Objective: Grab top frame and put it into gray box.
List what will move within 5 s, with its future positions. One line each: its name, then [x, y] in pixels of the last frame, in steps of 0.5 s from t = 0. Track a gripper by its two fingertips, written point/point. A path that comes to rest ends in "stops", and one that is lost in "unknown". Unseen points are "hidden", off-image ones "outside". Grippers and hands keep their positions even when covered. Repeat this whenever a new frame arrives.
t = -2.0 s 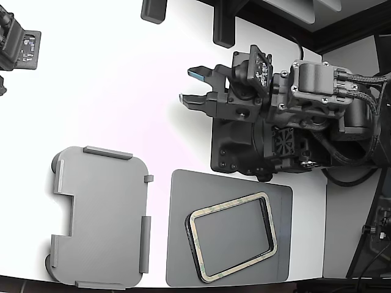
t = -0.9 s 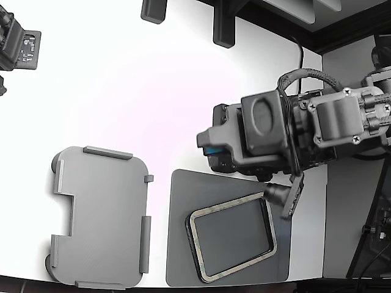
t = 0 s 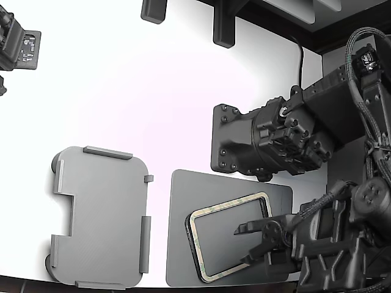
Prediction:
rectangular frame with beige tape: [233, 235] [233, 235] [233, 235] [233, 235] [233, 235] [233, 235] [233, 235] [233, 234] [233, 238] [232, 251] [231, 264]
black robot gripper: [235, 232]/[241, 261] [246, 247]/[252, 272] [256, 252]/[259, 276] [256, 253]/[259, 273] [256, 253]/[258, 270] [255, 252]/[257, 267] [253, 253]/[255, 264] [253, 253]/[255, 263] [247, 257]/[248, 263] [233, 263]/[233, 266] [219, 270]/[217, 268]

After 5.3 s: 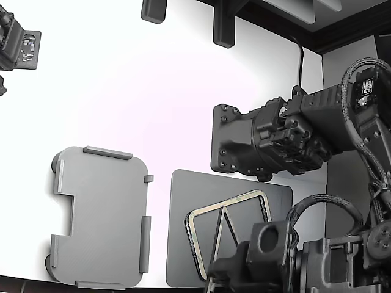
rectangular frame with beige tape: [231, 272] [167, 244] [111, 217] [105, 216] [105, 220] [107, 219] [106, 219] [104, 219] stops
black robot gripper: [211, 273]/[208, 269] [177, 230]/[175, 226] [147, 195]/[146, 191] [143, 197]/[141, 193] [141, 199]/[139, 195] [142, 199]/[141, 195] [142, 199]/[140, 195] [140, 199]/[138, 195] [140, 199]/[138, 195] [139, 199]/[137, 194] [144, 162]/[147, 152]

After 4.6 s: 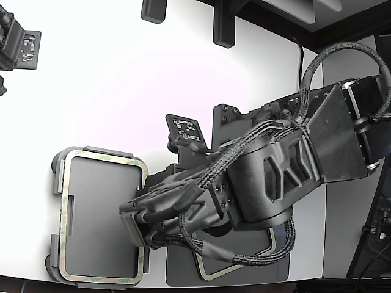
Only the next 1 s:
black robot gripper: [139, 200]/[137, 194] [146, 153]/[149, 141] [153, 106]/[161, 89]

